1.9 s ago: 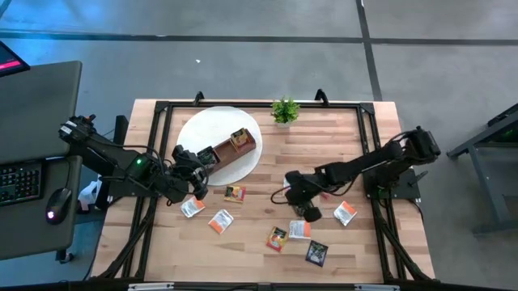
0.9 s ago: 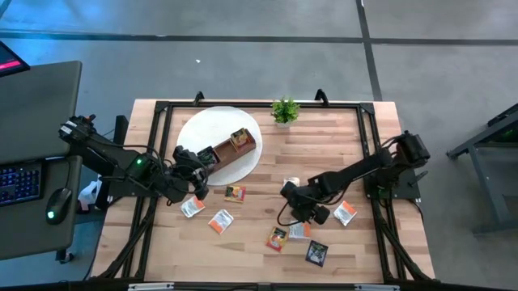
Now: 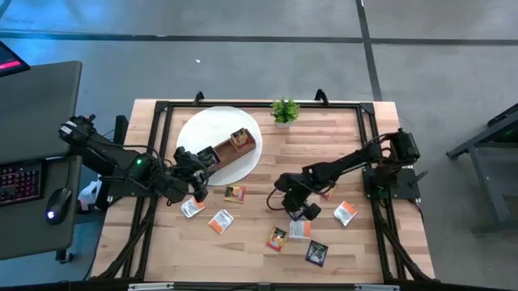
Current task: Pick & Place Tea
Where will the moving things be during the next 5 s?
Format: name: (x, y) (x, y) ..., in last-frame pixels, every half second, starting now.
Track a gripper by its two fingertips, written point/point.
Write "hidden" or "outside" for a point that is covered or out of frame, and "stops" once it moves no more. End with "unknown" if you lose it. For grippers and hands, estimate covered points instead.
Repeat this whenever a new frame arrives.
dark tea packet: (295, 210) (244, 184) hidden hidden hidden hidden (207, 157) stops
robot's right gripper: (288, 207)/(288, 207) (241, 176)/(241, 176) (204, 163)/(204, 163) (201, 152)/(201, 152) (204, 164)/(203, 162) (209, 170)/(206, 164) (256, 163)/(253, 159) (296, 217)/(295, 214) (314, 236)/(312, 232) (319, 251)/(319, 244) (321, 251)/(321, 243)

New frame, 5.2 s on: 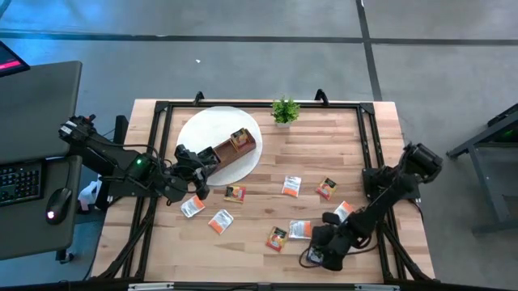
dark tea packet: (316, 253) (318, 251) (287, 209) (243, 162) (227, 162) (211, 162) (210, 161) stops
robot's left gripper: (214, 161)/(217, 167) (214, 161)/(217, 167) (214, 161)/(217, 167) (213, 160)/(217, 166) (213, 159)/(217, 165) (213, 160)/(217, 167) (214, 161)/(217, 168) (214, 163)/(217, 169) (216, 178)/(220, 183) (193, 194)/(198, 198) (178, 210)/(184, 213)
robot's right gripper: (320, 247)/(320, 240) (318, 238)/(318, 237) (287, 201)/(287, 200) (244, 157)/(244, 157) (212, 155)/(212, 155) (212, 158)/(212, 158) (212, 160)/(211, 158) (216, 160)/(215, 156) (257, 169)/(255, 163) (257, 201)/(256, 200) (257, 191)/(257, 190)

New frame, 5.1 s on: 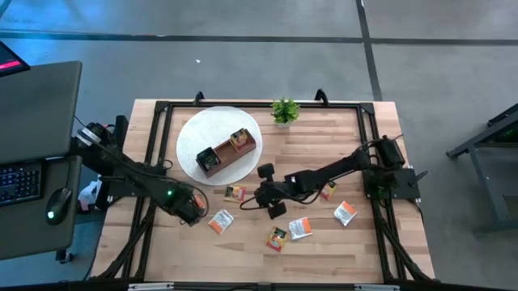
white and orange tea packet: (193, 207) (193, 207) (195, 205) hidden hidden hidden hidden (224, 150) stops
white and orange tea packet: hidden hidden hidden hidden (291, 186) (291, 186) (291, 186) (291, 186) (291, 186) (289, 186) (280, 183)
robot's left gripper: (180, 210)/(186, 213) (185, 210)/(187, 211) (202, 197)/(203, 197) (219, 145)/(219, 145) (218, 141)/(218, 141) (216, 139)/(215, 142) (229, 147)/(228, 155) (224, 174)/(224, 181) (232, 192)/(233, 198) (237, 186)/(238, 192) (237, 184)/(239, 190)
robot's right gripper: (257, 190)/(257, 190) (256, 185)/(256, 184) (256, 184)/(256, 183) (283, 189)/(283, 189) (292, 197)/(292, 196) (289, 199)/(289, 199) (289, 199)/(289, 199) (297, 193)/(297, 193) (291, 178)/(291, 176) (289, 185)/(290, 179) (284, 182)/(285, 181)

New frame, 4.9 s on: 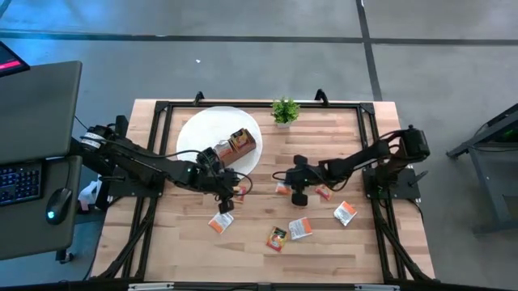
white and orange tea packet: (285, 186) (249, 163) (226, 154) stops
white and orange tea packet: (300, 228) (300, 228) (300, 228) (300, 228) (300, 228) (300, 228) (300, 228) (300, 228) (299, 229) (297, 230) (284, 220)
robot's left gripper: (237, 185)/(238, 191) (229, 160)/(232, 166) (219, 146)/(222, 152) (221, 150)/(224, 156) (221, 149)/(224, 155) (222, 152)/(225, 158) (224, 162)/(226, 168) stops
robot's right gripper: (287, 183)/(287, 182) (251, 161)/(251, 160) (223, 144)/(223, 144) (224, 149)/(224, 148) (221, 148)/(220, 143) (238, 154)/(237, 149) (288, 190)/(288, 189) (297, 211)/(296, 206) (294, 229)/(288, 220) (292, 232)/(286, 225) (287, 221)/(286, 220)

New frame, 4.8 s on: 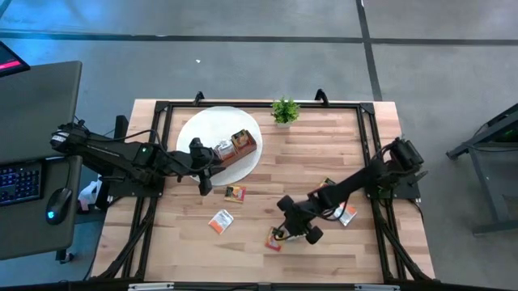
white and orange tea packet: (294, 231) (270, 203) (236, 144) (232, 146) (229, 149) (226, 151) (225, 151) (224, 151) (224, 151) (226, 150) (228, 147)
robot's right gripper: (290, 229)/(285, 223) (267, 194)/(267, 193) (239, 139)/(239, 139) (231, 143)/(231, 143) (230, 147)/(231, 144) (225, 162)/(225, 155) (223, 155)/(223, 154) (225, 156)/(225, 156) (227, 157)/(227, 157) (242, 150)/(242, 150) (284, 162)/(284, 162)

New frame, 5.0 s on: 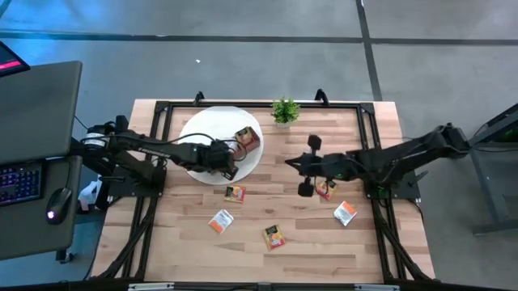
white and orange tea packet: (221, 221) (221, 221) (221, 221) (221, 221) (221, 221) (221, 221) (221, 221) (222, 220) (225, 201) (227, 161) (229, 147)
robot's left gripper: (225, 159)/(225, 160) (228, 156)/(228, 156) (227, 152)/(227, 152) (235, 152)/(235, 152) (225, 194)/(225, 194) (218, 196)/(218, 197) (228, 213)/(226, 219) (227, 211)/(225, 217) (233, 193)/(233, 195) (229, 141)/(229, 141) (227, 140)/(227, 140)

